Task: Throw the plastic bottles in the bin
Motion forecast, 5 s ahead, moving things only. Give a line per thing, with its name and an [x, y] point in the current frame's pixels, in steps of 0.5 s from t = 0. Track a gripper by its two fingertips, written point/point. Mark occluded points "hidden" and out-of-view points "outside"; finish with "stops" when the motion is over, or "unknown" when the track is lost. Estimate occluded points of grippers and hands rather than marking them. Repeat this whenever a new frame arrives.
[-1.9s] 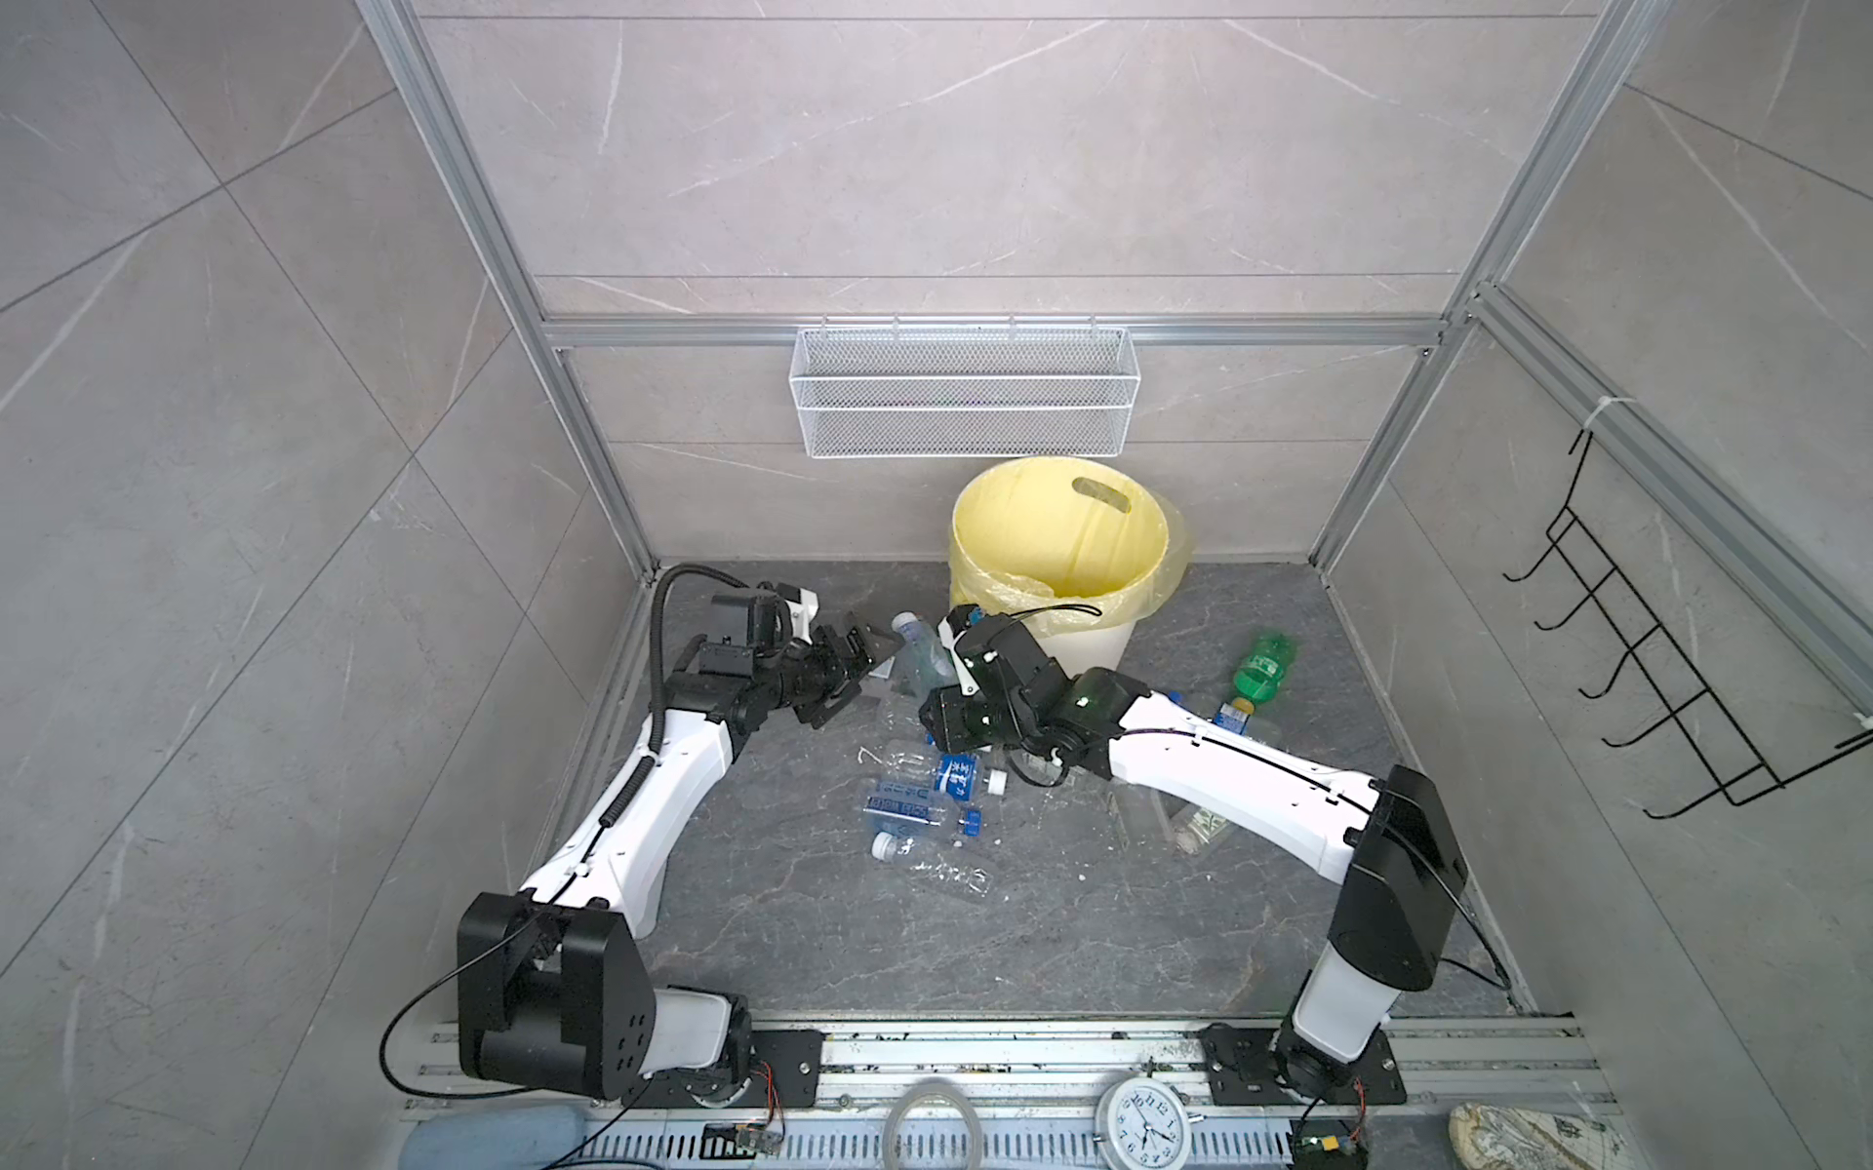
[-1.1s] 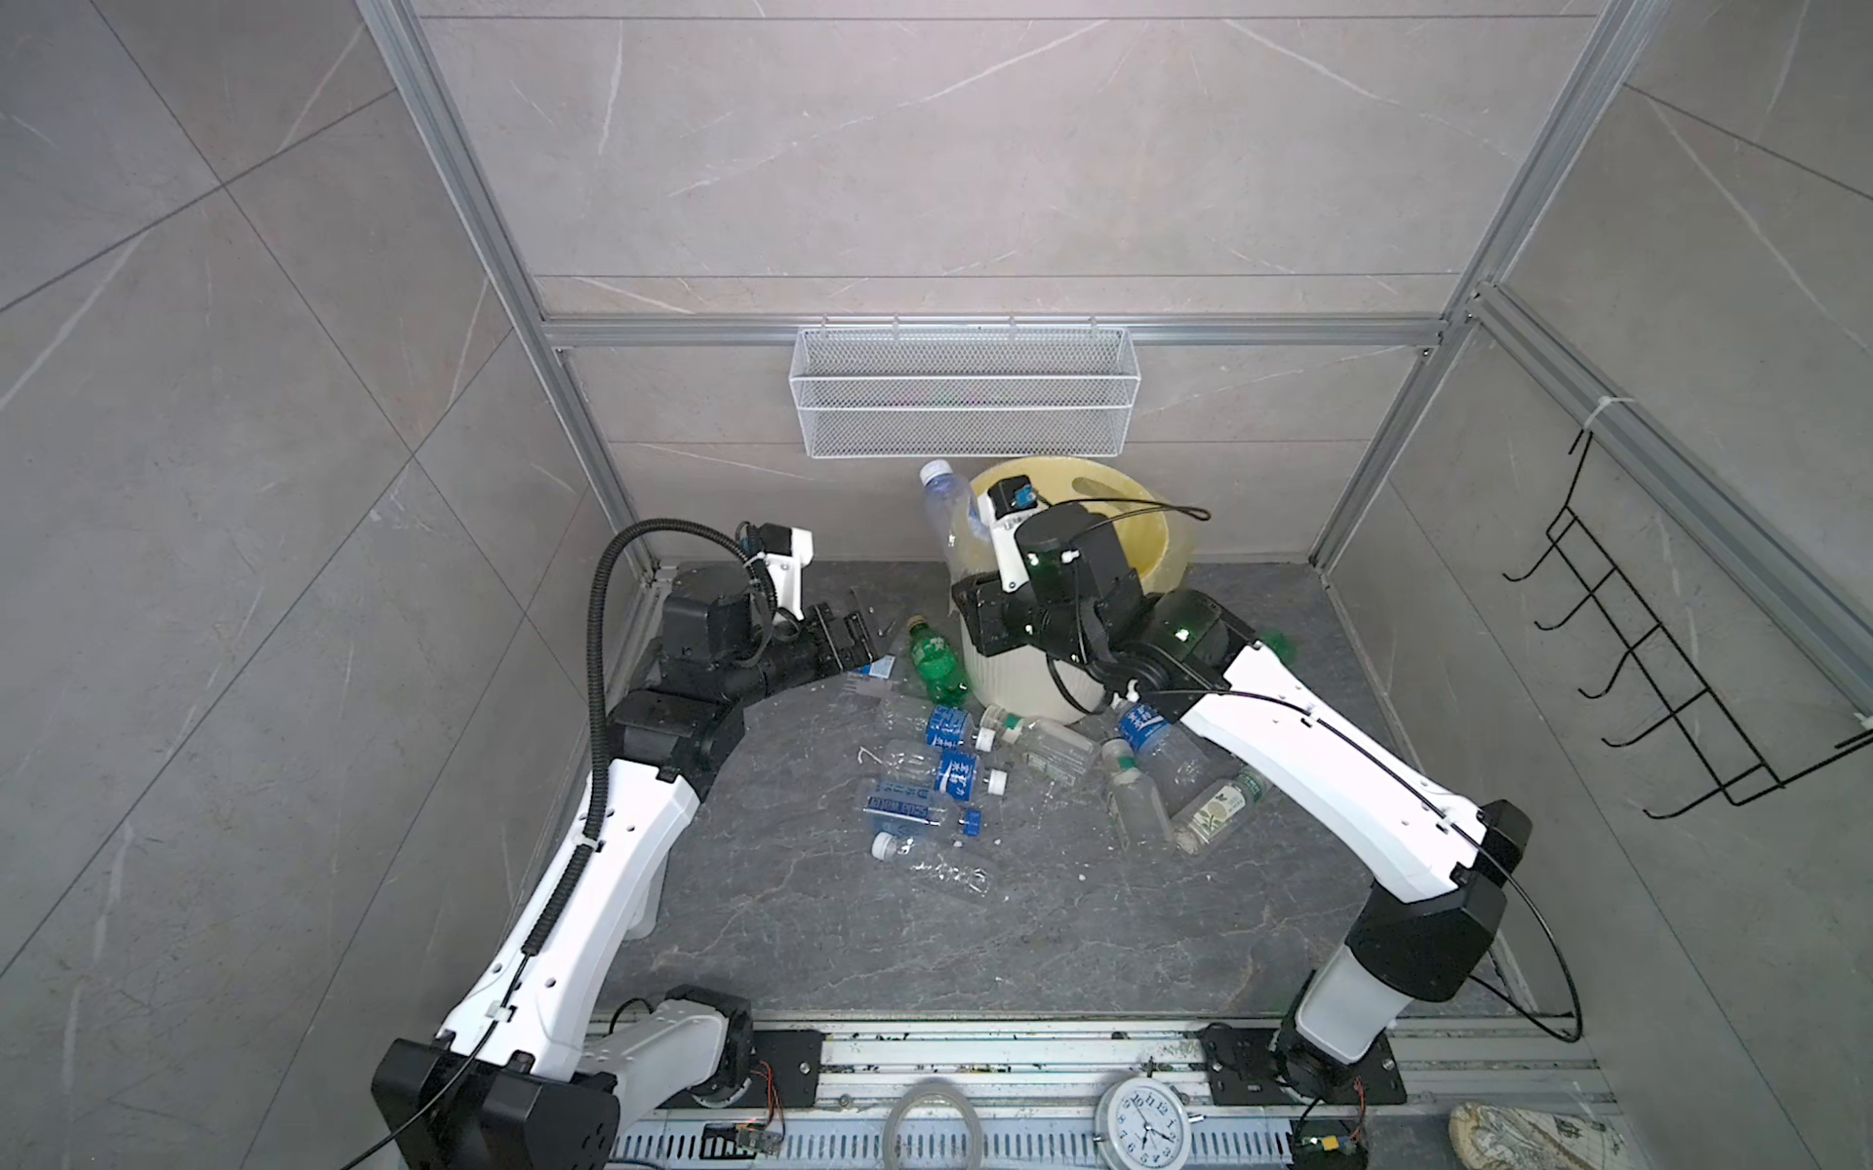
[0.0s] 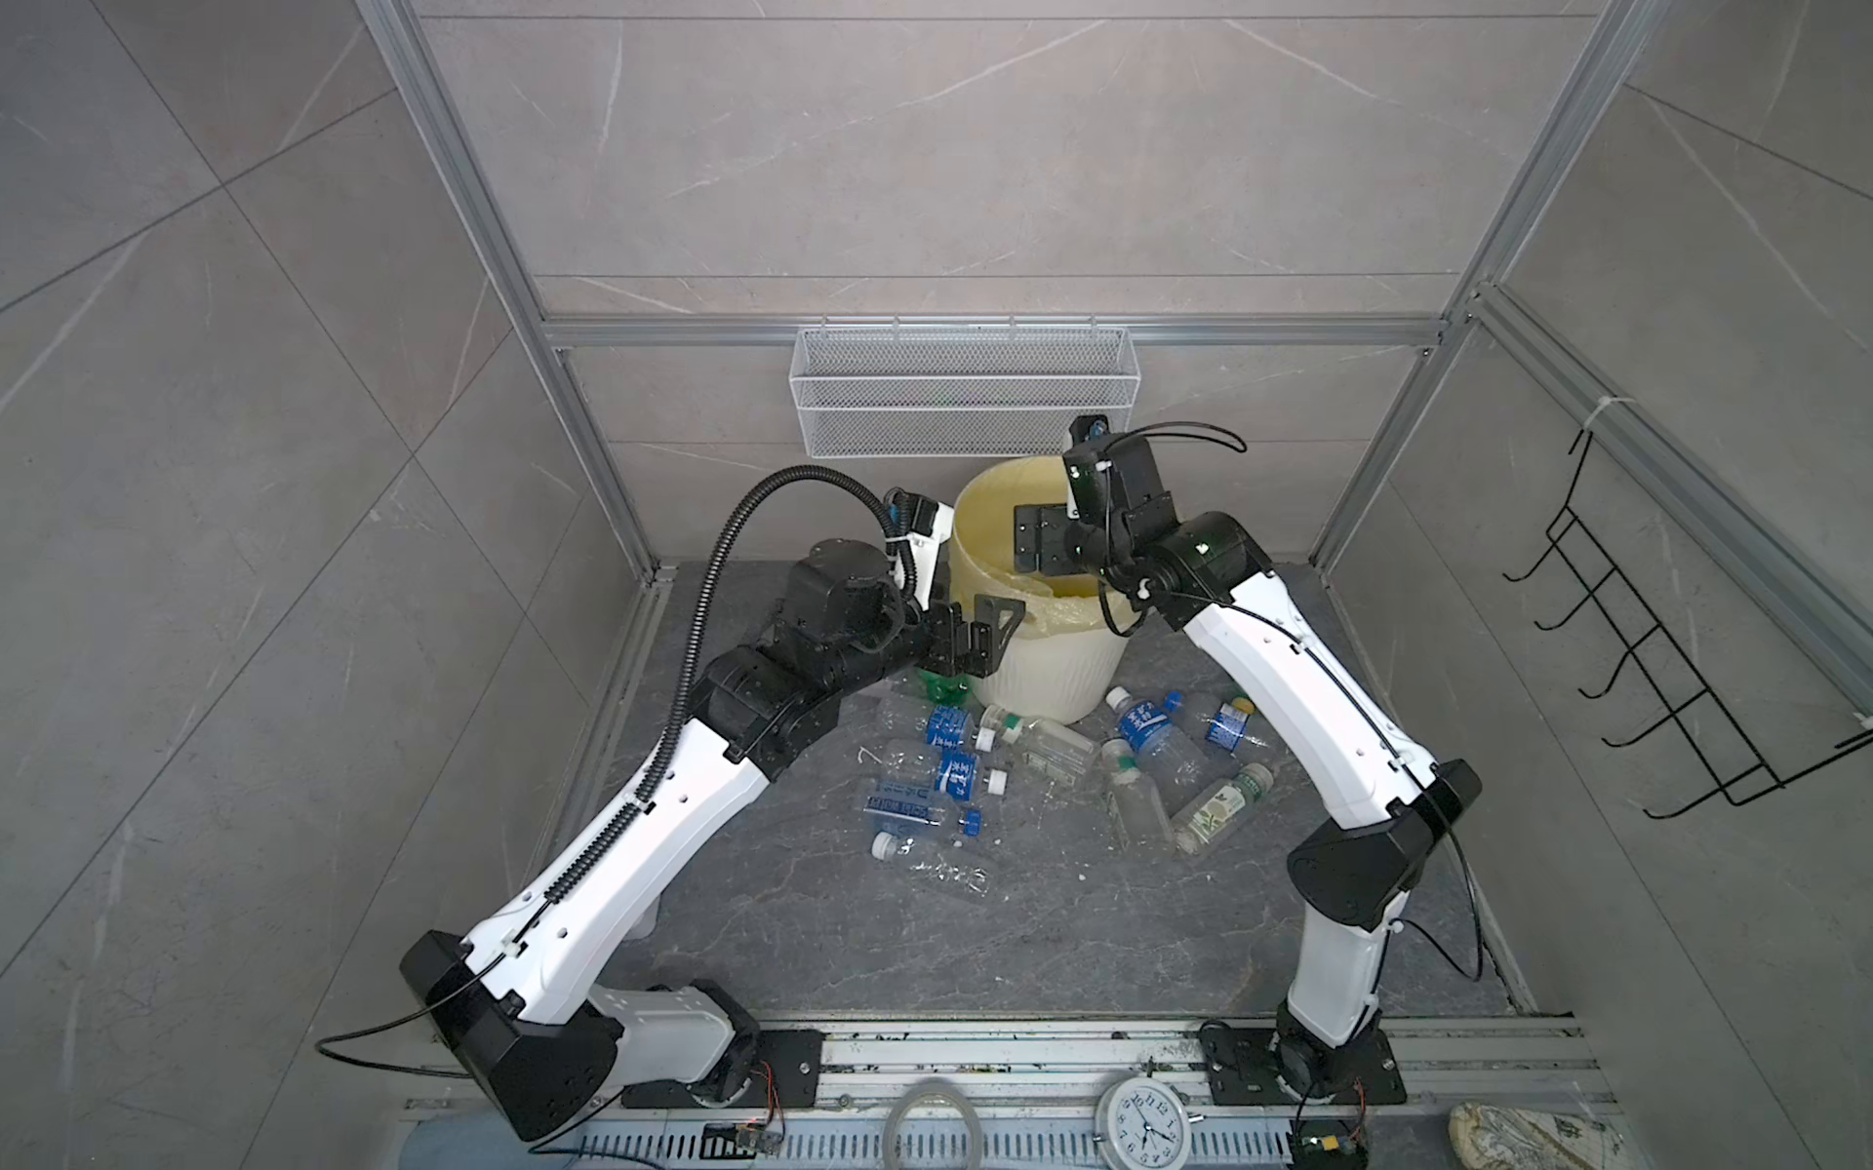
left gripper: [1024, 605]/[995, 661] [1007, 611]/[983, 667] [931, 620]/[919, 664] [865, 637]/[842, 672] [852, 638]/[820, 694] [852, 626]/[814, 699] [853, 633]/[821, 699] [856, 641]/[829, 697] [856, 648]/[836, 690] [849, 651]/[833, 686] [837, 652]/[822, 684]
right gripper: [1016, 515]/[1071, 515] [1071, 518]/[1115, 518] [1138, 579]/[1179, 579] [1144, 670]/[1179, 672] [1034, 745]/[1065, 733] [960, 758]/[989, 737] stops

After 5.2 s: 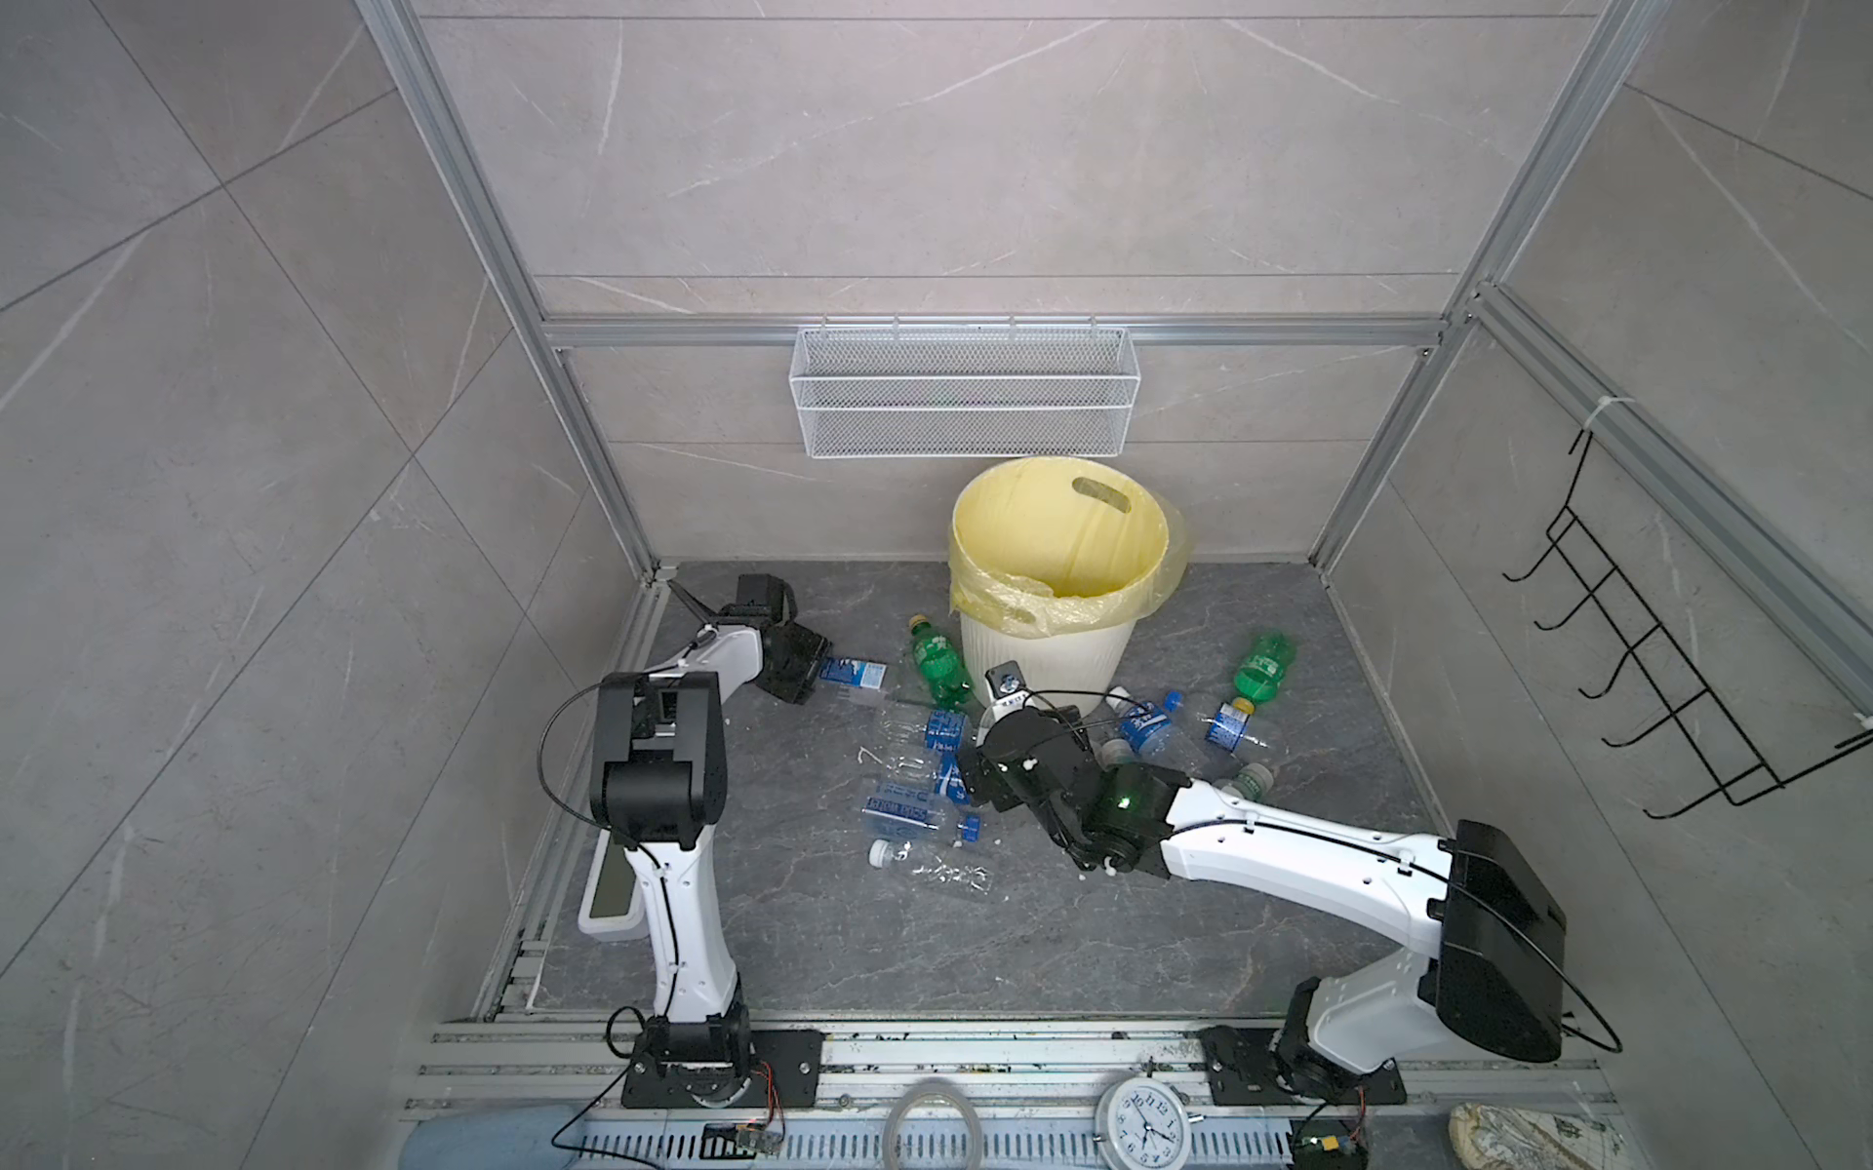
blue-label bottle with blue cap: [860, 676] [849, 653] [852, 656] [856, 659] [866, 665] [870, 669] [874, 675] [883, 679] [917, 644] [1051, 517] [1147, 436]
left gripper: [831, 652]/[816, 684] [826, 628]/[811, 660] [830, 625]/[812, 656] [837, 624]/[817, 653] [852, 630]/[831, 657] [857, 632]/[838, 658] [859, 630]/[840, 660] [862, 620]/[838, 669] [856, 601]/[829, 659] [924, 578]/[895, 637] [983, 562]/[951, 617]
right gripper: [957, 763]/[989, 743] [934, 739]/[967, 718] [897, 710]/[931, 688] [865, 688]/[901, 664] [860, 692]/[897, 664] [861, 694]/[897, 669] [868, 698]/[900, 677] [876, 703]/[908, 683] [905, 669]/[940, 653] [1025, 551]/[1076, 541] [1092, 448]/[1162, 453]

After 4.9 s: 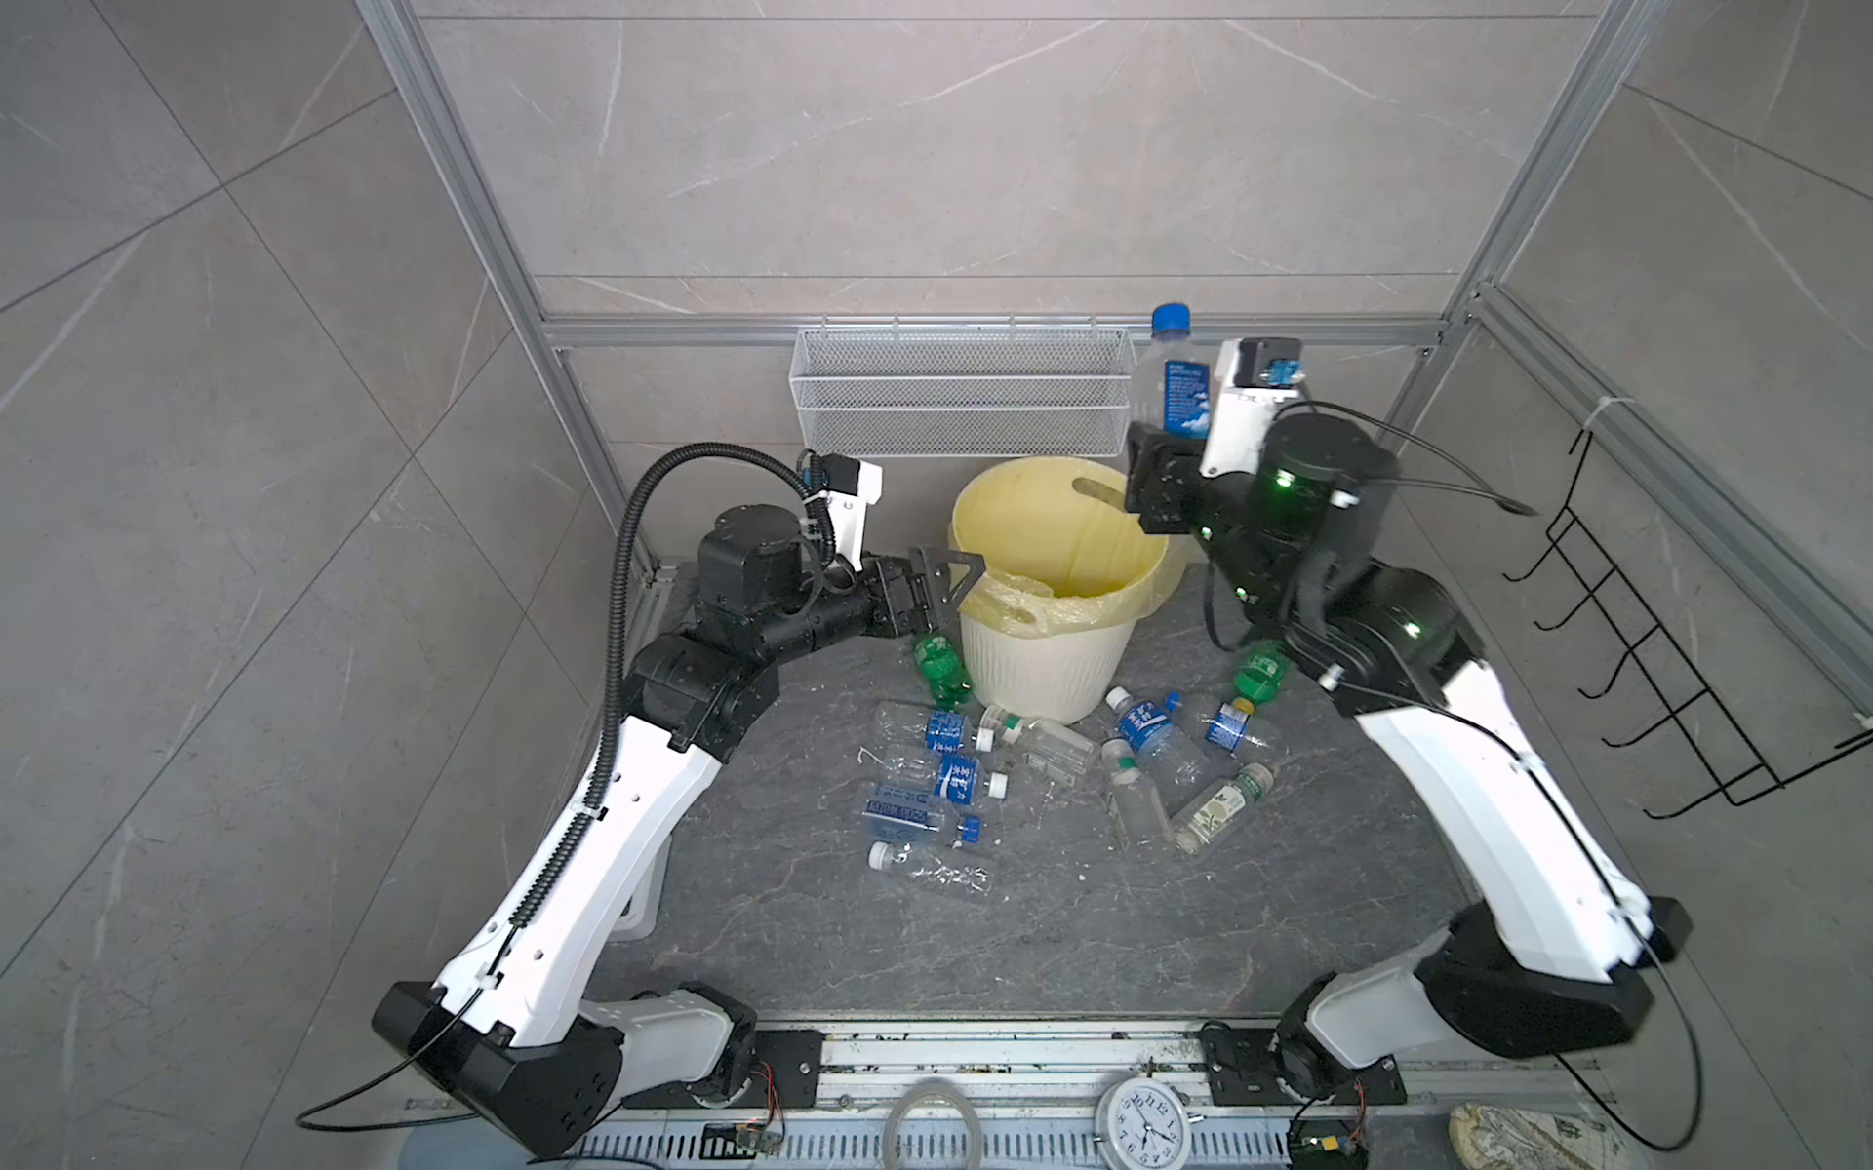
green bottle with yellow cap: [1261, 670] [1261, 670] [1261, 670] [1261, 670] [1261, 670] [1261, 670] [1262, 670] [1268, 675] [1277, 639] [1247, 532] [1084, 532]
left gripper: [983, 559]/[951, 617] [969, 585]/[942, 635] [1010, 638]/[975, 690] [1030, 667]/[986, 717] [1027, 664]/[983, 717] [1032, 664]/[988, 717] [1036, 664]/[992, 717] [1038, 666]/[994, 717] [1033, 661]/[989, 711] [1027, 664]/[983, 720] [1023, 666]/[975, 726]
right gripper: [1130, 448]/[1194, 445] [1068, 494]/[1115, 494] [1188, 559]/[1226, 567] [1241, 620]/[1279, 629] [1244, 641]/[1285, 658] [1239, 643]/[1285, 674] [1233, 650]/[1285, 682] [1241, 661]/[1289, 689] [1251, 628]/[1298, 653] [1215, 530]/[1271, 547] [1047, 534]/[1109, 543]

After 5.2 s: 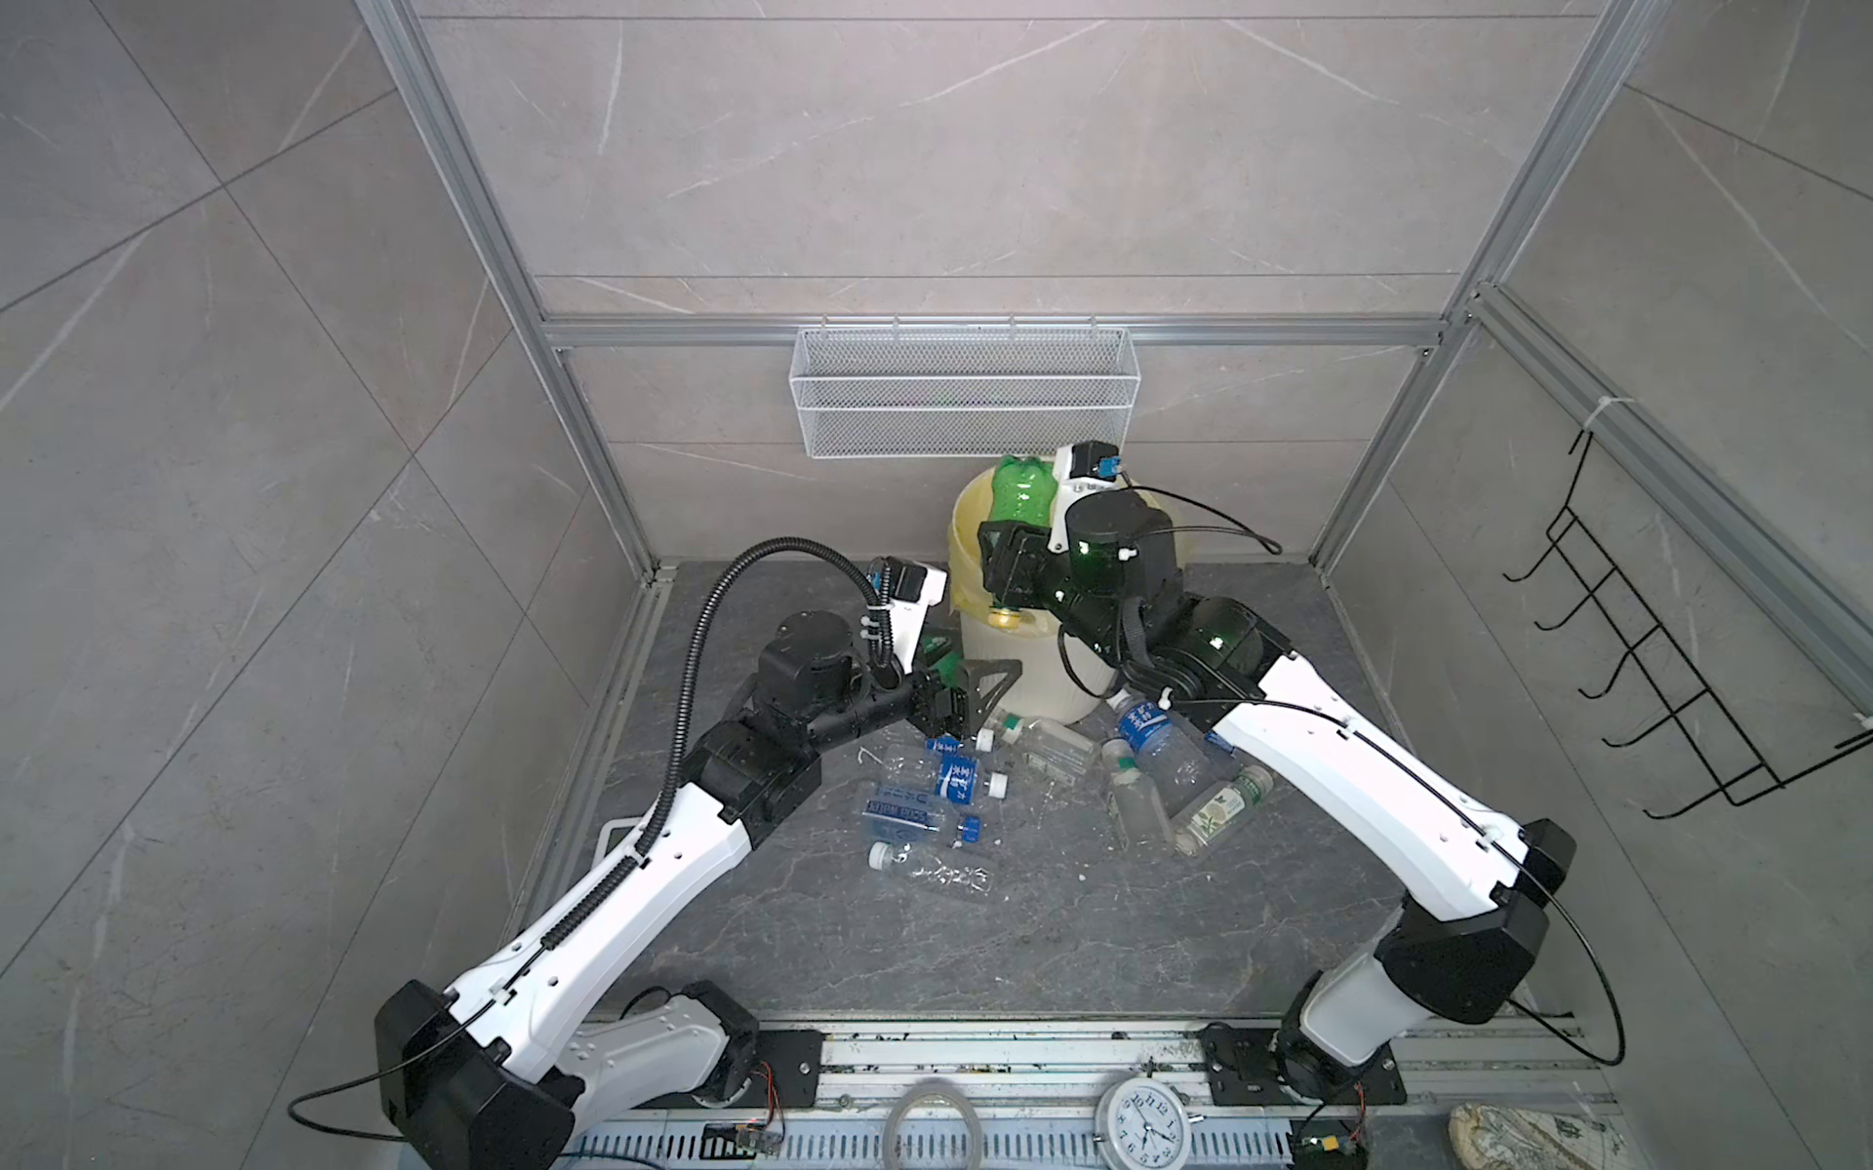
green bottle with yellow cap: [1018, 532] [966, 521] [942, 533] [939, 536] [932, 541] [925, 490] [972, 443] [1030, 427] hidden hidden hidden
left gripper: [1021, 667]/[972, 728] [980, 649]/[939, 714] [953, 640]/[924, 698] [939, 632]/[913, 688] [936, 628]/[916, 648] [928, 582]/[906, 593] [972, 526]/[949, 531] [1030, 503]/[1004, 520] [1016, 549]/[984, 604] [957, 642]/[938, 683] [945, 704]/[933, 742]
right gripper: [980, 535]/[1045, 541] [925, 524]/[992, 529] [904, 535]/[972, 541] [901, 539]/[969, 544] [896, 544]/[970, 549] [982, 539]/[1036, 554] [1059, 550]/[1105, 571] [1095, 567]/[1137, 586] [1089, 581]/[1132, 598] [1109, 626]/[1148, 642] [1207, 694]/[1233, 720]

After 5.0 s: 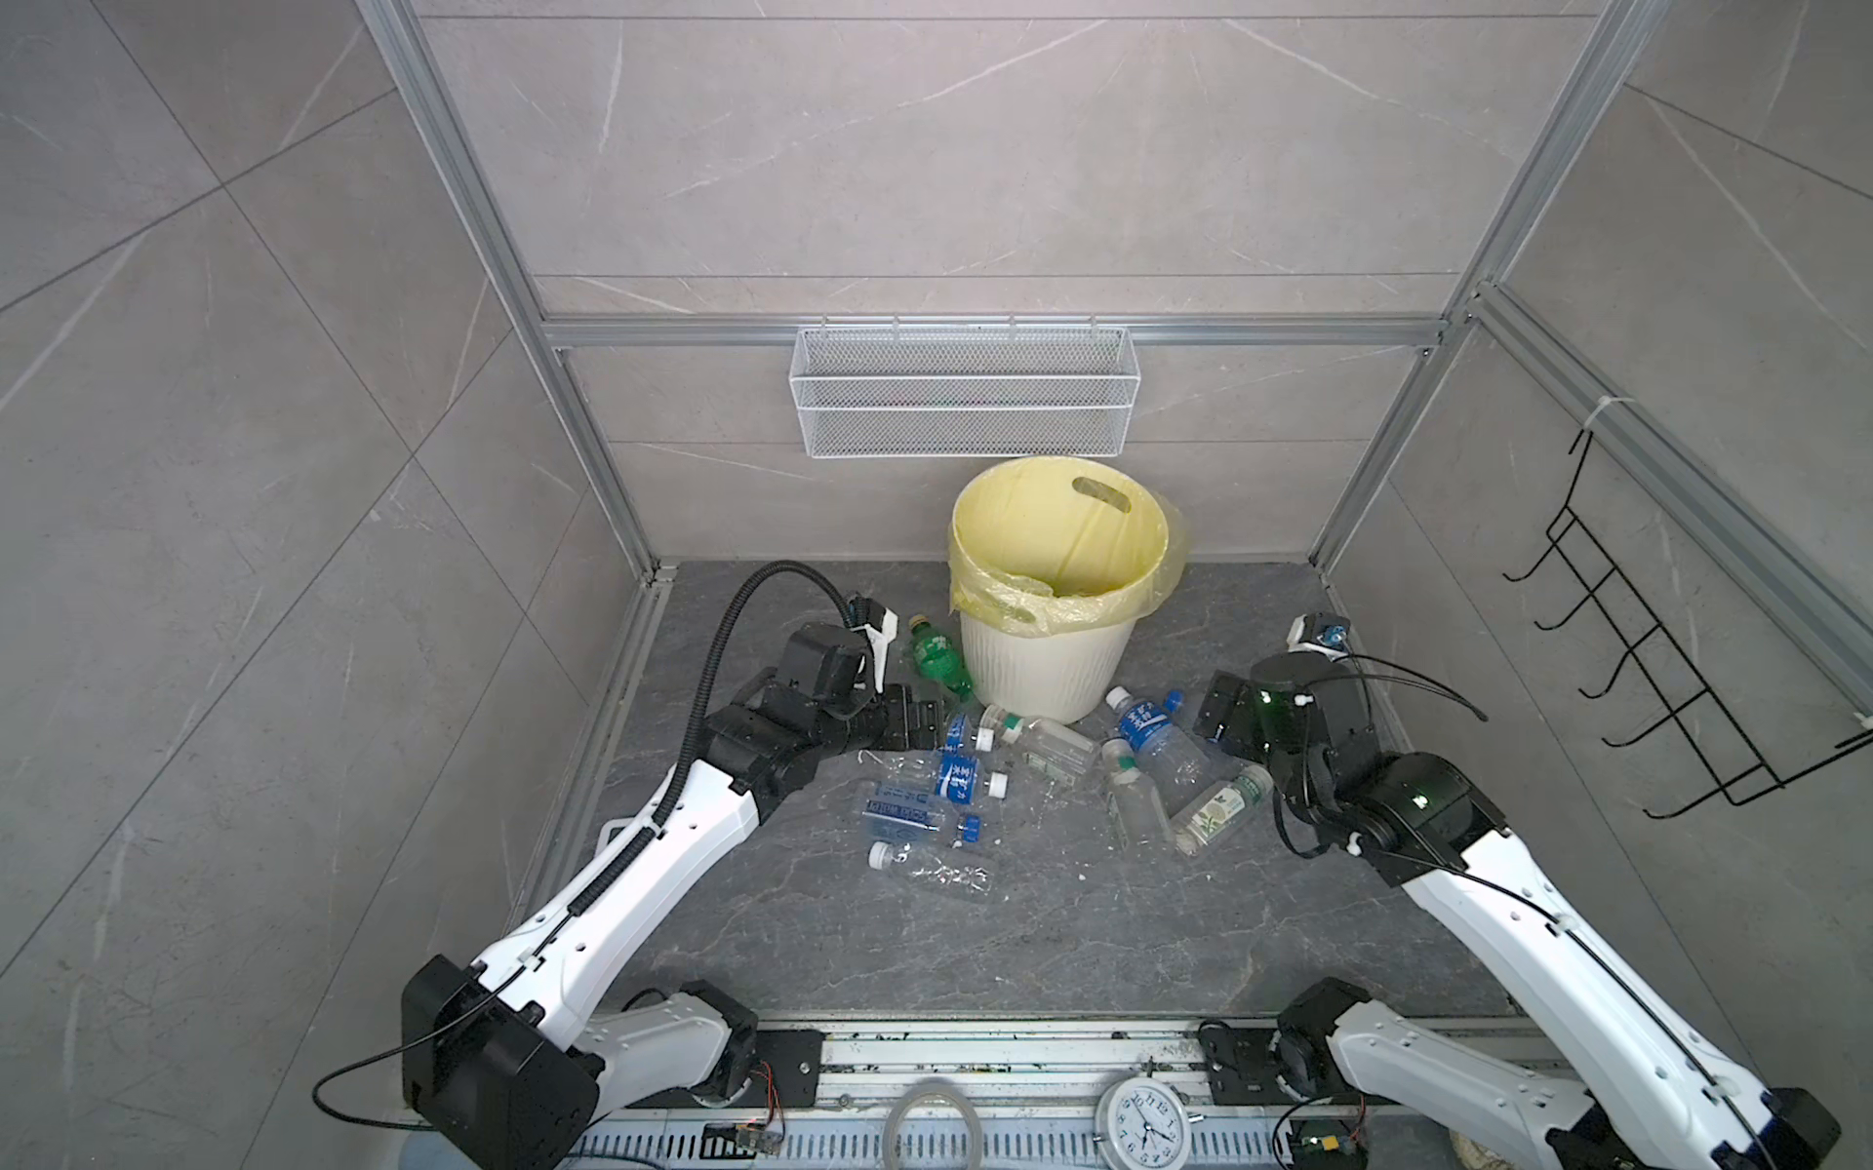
left gripper: [945, 705]/[934, 743] [936, 687]/[928, 728] [934, 684]/[928, 725] [929, 680]/[926, 721] [923, 674]/[920, 715] stops

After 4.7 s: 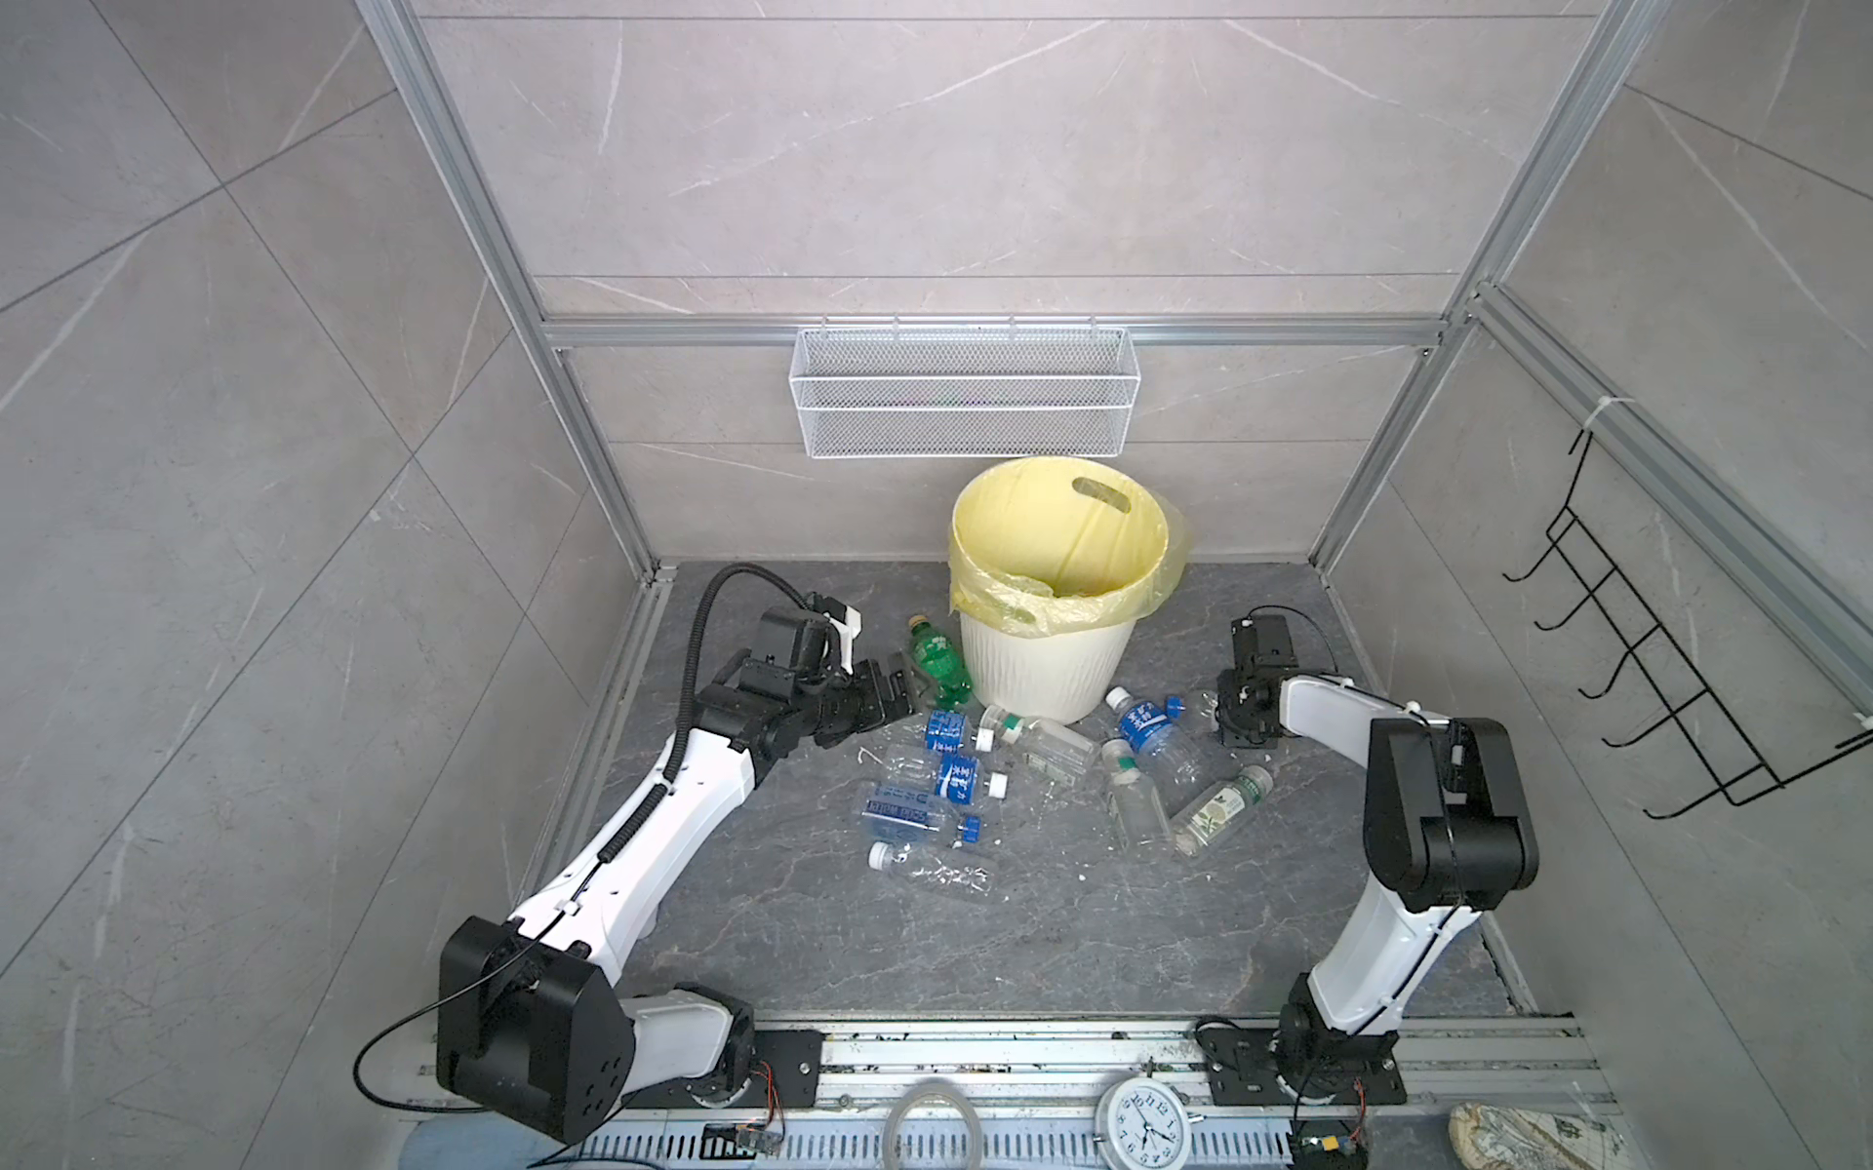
clear bottle with blue cap: [1229, 722] [1224, 701] [1217, 656] [1193, 625] [1128, 612] [1041, 593] [965, 586] [926, 591] stops
right gripper: [1238, 705]/[1226, 746] [1233, 683]/[1224, 724] [1220, 637]/[1230, 673] [1187, 605]/[1216, 632] [1112, 601]/[1153, 612] [1019, 587]/[1067, 590] [943, 574]/[992, 577] [908, 577]/[952, 580] [897, 579]/[945, 585] stops

